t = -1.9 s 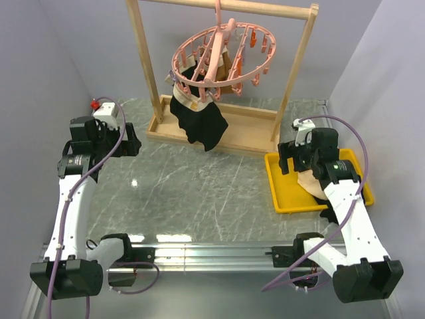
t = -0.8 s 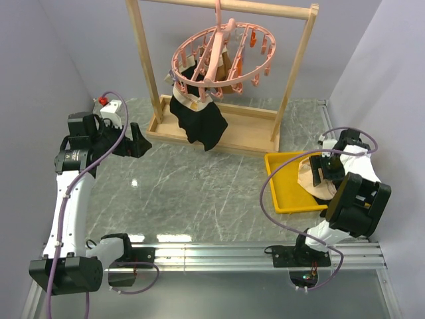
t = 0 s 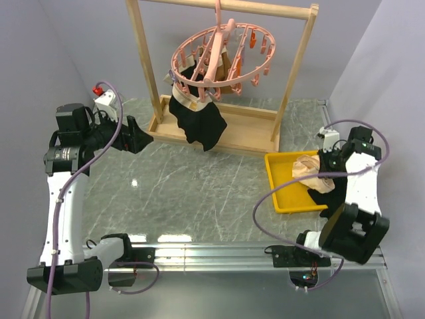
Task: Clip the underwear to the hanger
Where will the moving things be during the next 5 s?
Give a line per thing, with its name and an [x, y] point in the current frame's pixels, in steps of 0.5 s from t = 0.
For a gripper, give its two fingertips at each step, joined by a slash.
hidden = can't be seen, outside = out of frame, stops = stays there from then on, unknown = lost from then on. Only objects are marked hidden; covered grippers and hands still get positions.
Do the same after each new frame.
beige underwear: [313, 173] [288, 166] [253, 171] [233, 181] [224, 186] [214, 196] [203, 208] [198, 213] [197, 208] [195, 191] [194, 197]
robot's left gripper: [133, 131]/[153, 138] [145, 136]/[159, 152] [172, 135]/[177, 157] [221, 159]/[220, 179] [226, 164]/[227, 176] [209, 182]/[209, 182] [185, 211]/[185, 211] [182, 210]/[182, 210] [180, 198]/[180, 198] [173, 166]/[173, 166] [167, 177]/[167, 178]
robot's right gripper: [319, 176]/[319, 176] [297, 157]/[297, 157] [259, 155]/[259, 155] [238, 165]/[238, 165] [229, 173]/[229, 173] [234, 180]/[239, 165] [237, 187]/[238, 171] [229, 199]/[226, 188] [221, 200]/[220, 198] [236, 186]/[236, 186] [249, 189]/[249, 189]

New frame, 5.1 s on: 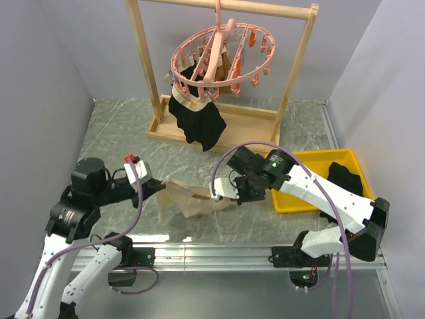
beige underwear: [194, 199] [197, 210] [197, 207] [197, 207] [197, 207] [197, 207] [197, 205] [199, 189] [200, 179] [198, 205] [203, 194]
robot's left gripper: [165, 185]/[165, 185] [171, 177]/[171, 177] [158, 167]/[171, 171] [151, 170]/[163, 171] [151, 180]/[159, 179] [157, 180]/[163, 179] [161, 179]/[164, 178] [158, 150]/[158, 150] [158, 171]/[158, 171] [163, 176]/[164, 176] [158, 170]/[165, 169]
robot's right gripper: [249, 196]/[249, 196] [244, 193]/[244, 193] [238, 163]/[240, 155] [229, 189]/[234, 186] [228, 184]/[235, 182] [230, 181]/[234, 180] [231, 181]/[231, 181] [241, 155]/[241, 155] [247, 174]/[247, 174] [239, 182]/[239, 182] [232, 161]/[237, 160]

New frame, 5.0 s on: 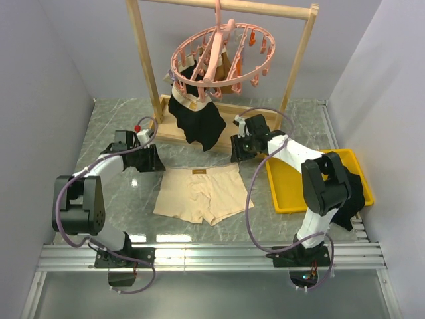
brown underwear: [222, 72] [222, 72] [222, 72] [222, 72] [222, 72] [222, 71] [224, 71] [226, 71] [226, 71] [227, 73] [230, 77]
robot's left gripper: [158, 170]/[165, 169] [152, 153]/[168, 156] [144, 109]/[163, 117] [196, 108]/[204, 113] [208, 95]/[216, 98] [211, 88]/[212, 88] [204, 89]/[205, 89] [209, 91]/[209, 92] [207, 92]/[208, 92] [206, 92]/[207, 92] [190, 92]/[200, 95]
robot's right gripper: [232, 161]/[237, 160] [231, 190]/[239, 189] [241, 129]/[259, 119] [234, 123]/[249, 113] [238, 119]/[255, 107] [235, 120]/[250, 107] [226, 115]/[235, 105] [212, 110]/[220, 97] [210, 104]/[219, 93] [207, 96]/[210, 93] [201, 92]/[201, 91]

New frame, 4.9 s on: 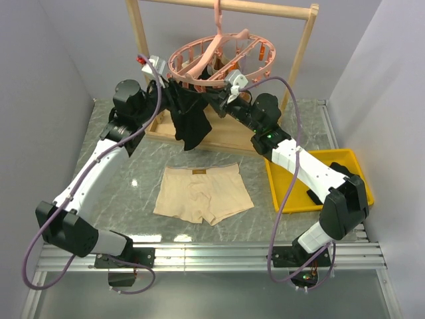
beige underwear: [203, 194] [203, 194] [203, 194] [203, 194] [203, 194] [203, 194] [203, 194] [203, 194] [203, 196] [203, 202] [203, 204]
robot's left gripper: [191, 91]/[201, 94] [193, 92]/[202, 93] [194, 85]/[203, 86] [198, 85]/[202, 85] stops
robot's right gripper: [202, 91]/[202, 91] [200, 92]/[201, 91] [199, 92]/[200, 91] [198, 92]/[200, 91] [198, 115]/[204, 107] [194, 169]/[196, 163] [176, 174]/[180, 168] [175, 175]/[181, 167] [177, 176]/[180, 172] [174, 188]/[180, 177] [176, 192]/[182, 180]

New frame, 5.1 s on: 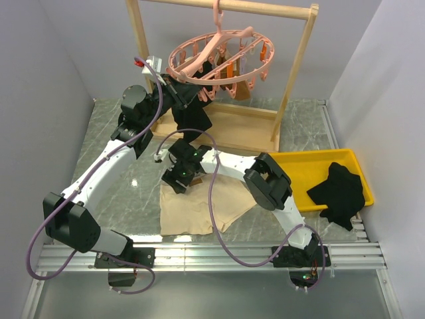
beige underwear: [203, 204] [203, 205] [204, 205] [212, 200] [220, 187] [215, 166] [208, 148] [208, 140] stops
robot's right gripper: [177, 193]/[183, 181] [178, 191]/[183, 180] [178, 190]/[178, 190] [200, 189]/[200, 189] [209, 158]/[209, 158] [210, 143]/[210, 143] [206, 123]/[206, 123] [206, 113]/[206, 113] [202, 112]/[202, 112] [203, 110]/[203, 110] [203, 116]/[203, 116]

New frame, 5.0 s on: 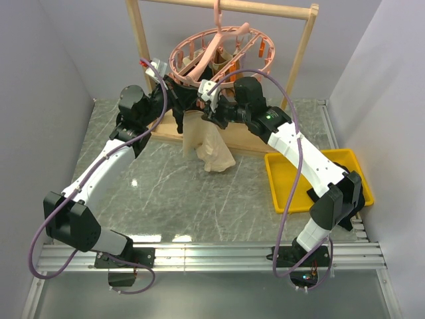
beige underwear: [208, 141] [209, 140] [210, 139] [211, 138] [211, 140] [212, 136] [210, 136] [210, 135] [209, 135] [206, 133] [204, 131]
brown underwear: [228, 72] [228, 72] [227, 71] [227, 71] [227, 70] [226, 70] [223, 70] [221, 70] [220, 71] [222, 67] [224, 62]
robot's left gripper: [202, 91]/[203, 91] [203, 92]/[203, 92] [203, 91]/[203, 92] [203, 91]/[204, 91] [204, 92]/[204, 92] [204, 91]/[204, 92] [204, 92]/[204, 92] [204, 92]/[205, 92] [202, 93]/[209, 98] [192, 92]/[205, 97] [183, 88]/[195, 89]
robot's right gripper: [203, 116]/[203, 116] [202, 115]/[202, 115] [204, 110]/[204, 110] [204, 111]/[204, 111] [203, 114]/[203, 114] [204, 109]/[204, 109] [205, 108]/[205, 108] [206, 107]/[206, 107] [205, 105]/[205, 105] [203, 106]/[203, 106] [200, 116]/[206, 104]

